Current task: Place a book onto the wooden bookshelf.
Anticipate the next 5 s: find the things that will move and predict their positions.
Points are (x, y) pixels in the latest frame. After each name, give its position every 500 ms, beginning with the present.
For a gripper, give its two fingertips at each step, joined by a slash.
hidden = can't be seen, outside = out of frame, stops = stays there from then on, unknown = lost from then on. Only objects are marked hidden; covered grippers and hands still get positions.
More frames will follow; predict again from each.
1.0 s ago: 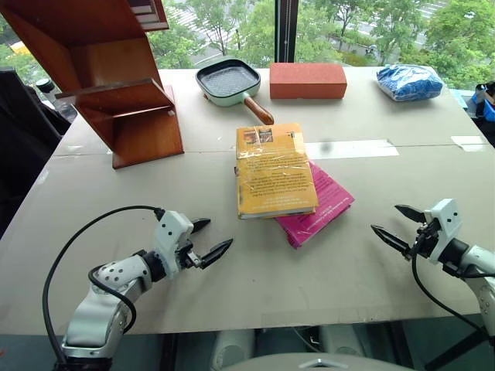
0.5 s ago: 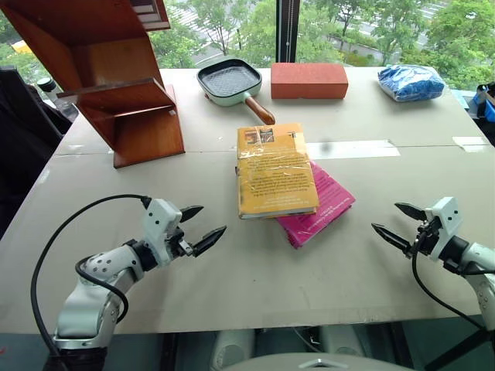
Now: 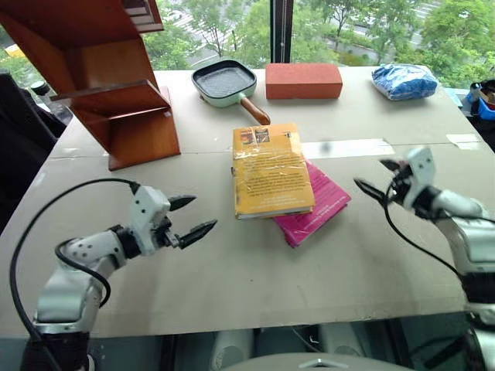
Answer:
yellow book: (274, 170) (274, 170) (262, 172) (259, 175) (264, 174) (268, 174) (253, 112) (217, 35) (132, 62) (119, 67) (108, 69)
left gripper: (196, 197)/(217, 220) (174, 176)/(194, 207) (171, 177)/(193, 207) (193, 191)/(211, 207) (236, 216)/(242, 206) (251, 205)/(256, 193) (228, 145)/(227, 130) (181, 73)/(171, 52) (110, 80)/(105, 60) (109, 78)/(105, 59) (103, 79)/(99, 60)
right gripper: (379, 160)/(353, 179) (323, 136)/(318, 139) (292, 137)/(287, 141) (298, 143)/(293, 154) (347, 151)/(333, 190) (360, 162)/(345, 204) (361, 129)/(347, 168) (358, 81)/(345, 113) (351, 67)/(335, 97) (347, 62)/(327, 91) (351, 50)/(329, 81)

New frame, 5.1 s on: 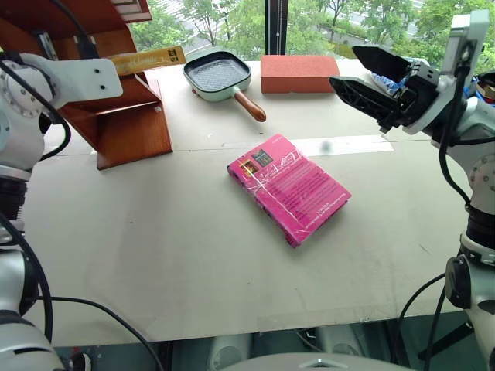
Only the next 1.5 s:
left gripper: (101, 80)/(97, 60) (86, 85)/(100, 57) (133, 103)/(163, 98) (219, 138)/(251, 157)
right gripper: (352, 48)/(329, 79) (346, 54)/(325, 85) (352, 92)/(333, 119) (362, 145)/(343, 168)

